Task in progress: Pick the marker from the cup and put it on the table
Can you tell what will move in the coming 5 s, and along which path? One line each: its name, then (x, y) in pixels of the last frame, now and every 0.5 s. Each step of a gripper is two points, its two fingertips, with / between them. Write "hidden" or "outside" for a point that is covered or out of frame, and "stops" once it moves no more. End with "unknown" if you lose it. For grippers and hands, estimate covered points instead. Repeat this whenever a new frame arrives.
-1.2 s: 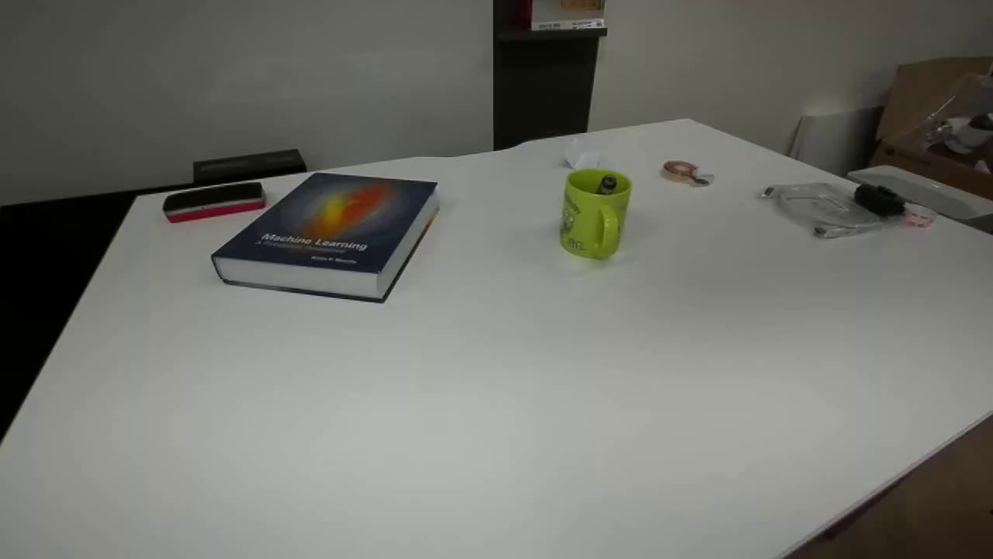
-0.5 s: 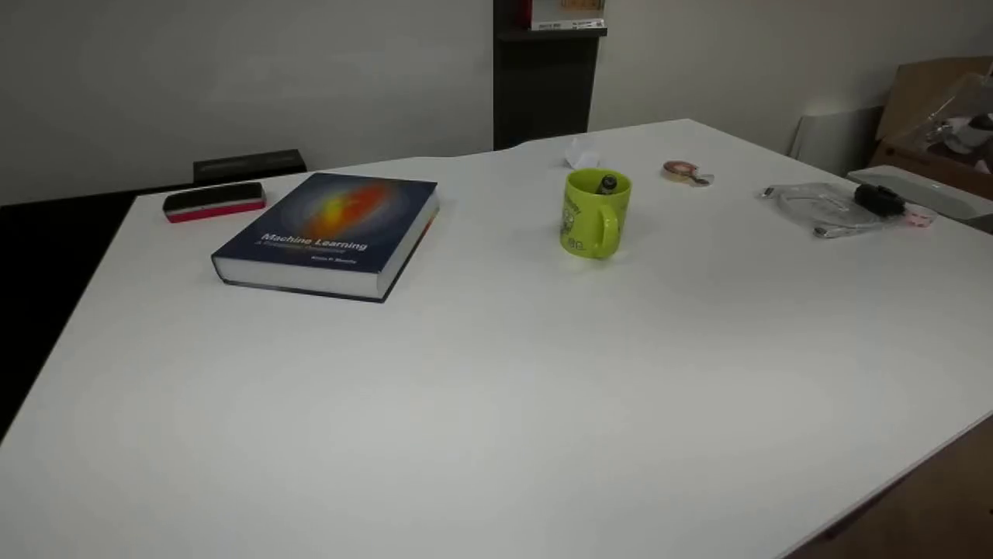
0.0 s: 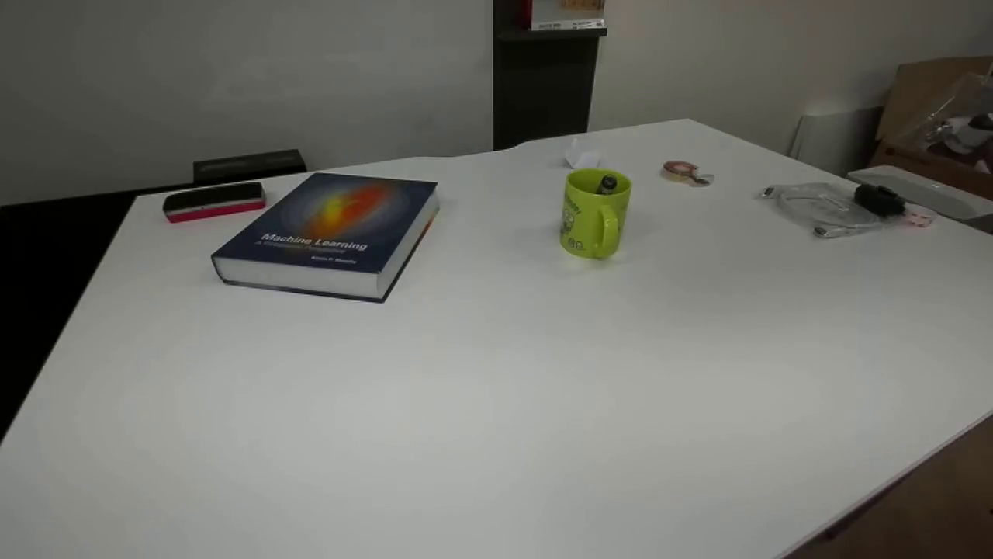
marker with black cap: (591, 214) (591, 214) (591, 214) (591, 214) (591, 214) (591, 214) (591, 214) (590, 213) (591, 207) (599, 167) (565, 156)
gripper: outside (804, 19)/(737, 40) (681, 99)/(624, 122) (646, 124)/(593, 147) (640, 128)/(592, 157) (640, 132)/(593, 161) (632, 154)/(587, 183) (615, 177)/(590, 194) (609, 176)/(598, 183) (628, 128)/(615, 135) (575, 108)/(559, 111)

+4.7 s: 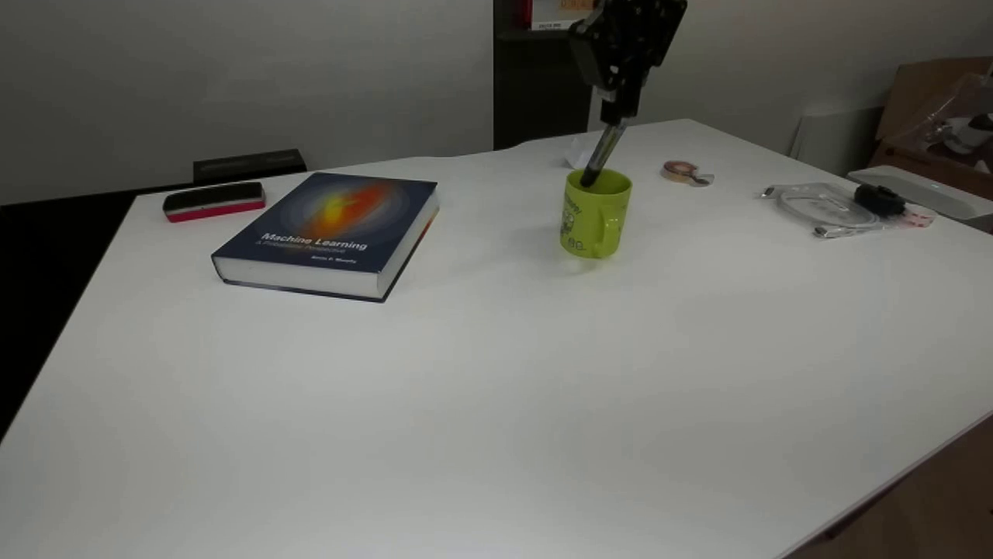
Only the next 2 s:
marker with black cap: (602, 151) (547, 159) (569, 206) (569, 230) (571, 231)
gripper: (624, 114)/(610, 121) (567, 107)/(550, 108) (592, 165)/(576, 162) (595, 191)/(579, 184) (595, 193)/(578, 186)

